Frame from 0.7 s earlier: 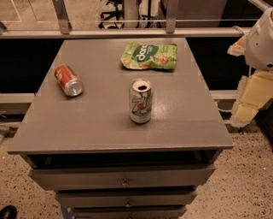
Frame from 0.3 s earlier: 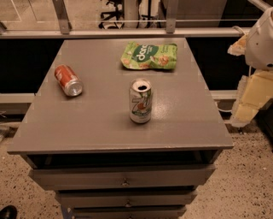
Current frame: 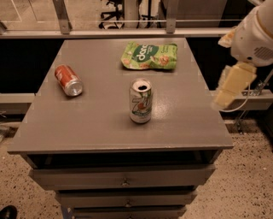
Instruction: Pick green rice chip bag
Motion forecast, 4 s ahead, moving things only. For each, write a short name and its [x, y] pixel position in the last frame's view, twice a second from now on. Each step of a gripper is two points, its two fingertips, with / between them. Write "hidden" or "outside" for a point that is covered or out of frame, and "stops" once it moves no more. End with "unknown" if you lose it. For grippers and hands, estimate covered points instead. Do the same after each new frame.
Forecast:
robot gripper: [216, 107]/[220, 43] [190, 84]/[202, 31] [171, 69]/[192, 28] [160, 62]/[186, 30] [157, 63]/[182, 34] [155, 63]/[178, 39] [152, 62]/[165, 48] [153, 56]/[155, 51] [160, 44]/[160, 39]

